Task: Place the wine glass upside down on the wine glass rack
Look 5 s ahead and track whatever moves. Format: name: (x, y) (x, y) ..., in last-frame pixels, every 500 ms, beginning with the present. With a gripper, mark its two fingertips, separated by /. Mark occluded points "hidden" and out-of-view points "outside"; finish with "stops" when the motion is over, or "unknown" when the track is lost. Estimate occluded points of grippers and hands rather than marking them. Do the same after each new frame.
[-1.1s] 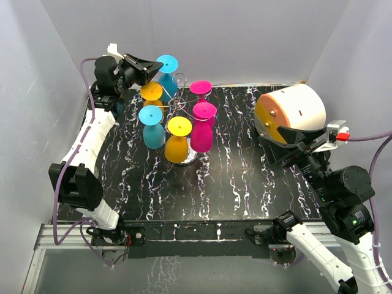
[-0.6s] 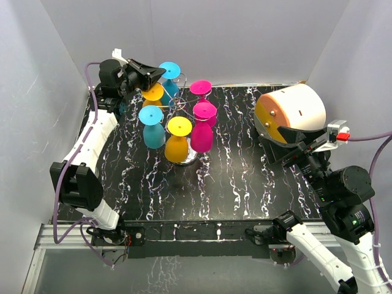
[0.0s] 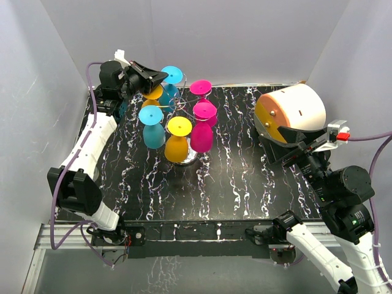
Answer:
blue plastic wine glass: (170, 89) (173, 88) (181, 89) (183, 82) (180, 82) (176, 83) (174, 85) (176, 89) (178, 93) stops
robot's left gripper: (167, 75)/(167, 74) (170, 75)/(170, 74) (176, 75)/(176, 74) (178, 67)/(178, 66) (178, 65)/(178, 64) (174, 69)/(175, 68) (171, 71)/(171, 70) (163, 71)/(165, 68) (151, 67)/(159, 61) (116, 106)/(139, 102) (97, 140)/(123, 137)
robot's right gripper: (260, 135)/(278, 126) (260, 135)/(278, 126) (261, 134)/(279, 126) (264, 134)/(282, 127) (264, 135)/(282, 127) (262, 137)/(280, 128) (262, 137)/(279, 128) (262, 136)/(280, 127) (260, 133)/(278, 127) (261, 134)/(281, 135) (285, 135)/(305, 141)

